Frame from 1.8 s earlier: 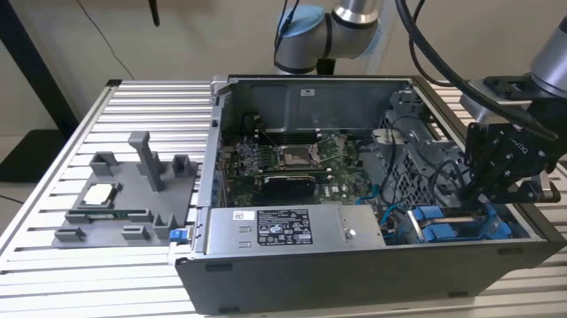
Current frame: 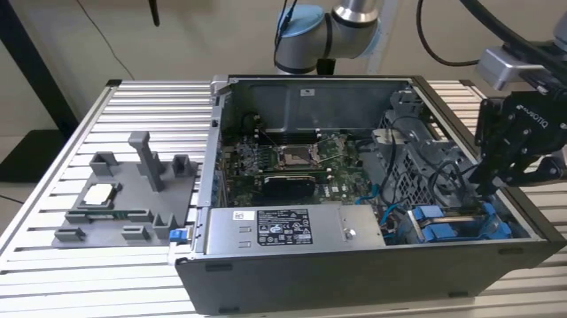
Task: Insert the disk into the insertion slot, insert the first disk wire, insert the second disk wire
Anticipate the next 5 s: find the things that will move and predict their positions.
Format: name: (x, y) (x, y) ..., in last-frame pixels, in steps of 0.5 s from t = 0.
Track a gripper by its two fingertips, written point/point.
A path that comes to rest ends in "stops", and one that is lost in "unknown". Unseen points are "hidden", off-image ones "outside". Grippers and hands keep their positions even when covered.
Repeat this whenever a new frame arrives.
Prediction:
black disk cable: (454, 176) (455, 175) (456, 175) (457, 174) (460, 172) (462, 171) (459, 167) (457, 164) (454, 162) (452, 160) (449, 158)
gripper: (478, 181)/(485, 191) (478, 179)/(486, 189) (482, 178)/(489, 188) (482, 172)/(489, 182) (490, 168)/(496, 178) (492, 167)/(498, 177) (488, 163)/(494, 173) (485, 156)/(489, 165) (486, 159)/(488, 163) (483, 158)/(485, 162) (478, 156)/(480, 159)

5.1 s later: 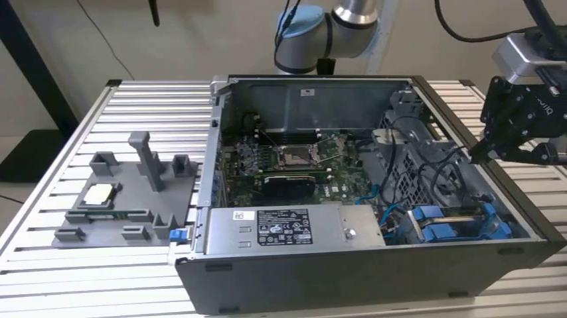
black disk cable: (448, 158) (446, 159) (443, 161) (441, 162) (438, 163) (436, 164) (436, 165) (435, 166) stops
gripper: (477, 156)/(479, 159) (471, 158)/(473, 162) (467, 164)/(470, 167) (464, 167)/(466, 170) (460, 168)/(462, 172) (457, 169)/(459, 173) (457, 169)/(459, 173) (456, 170)/(459, 174) (454, 173)/(457, 176) (454, 177)/(457, 181) (454, 182)/(456, 185)

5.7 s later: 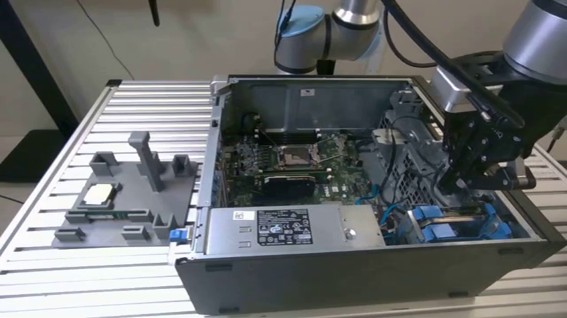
black disk cable: (433, 171) (433, 173) (434, 174) (435, 177) (437, 179) (438, 181) stops
gripper: (449, 185)/(451, 189) (450, 188)/(452, 191) (451, 191)/(453, 194) (451, 193)/(454, 197) (453, 195)/(456, 199) (456, 197)/(458, 201) (457, 200)/(459, 204) (457, 201)/(459, 205) (457, 201)/(459, 205) stops

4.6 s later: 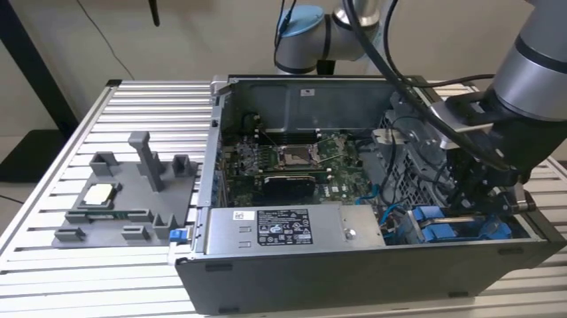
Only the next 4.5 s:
gripper: (456, 203)/(458, 207) (454, 204)/(458, 209) (456, 199)/(461, 208) (457, 198)/(462, 207) (459, 199)/(465, 208) (459, 199)/(465, 208) (461, 194)/(467, 204) (464, 190)/(470, 199) stops

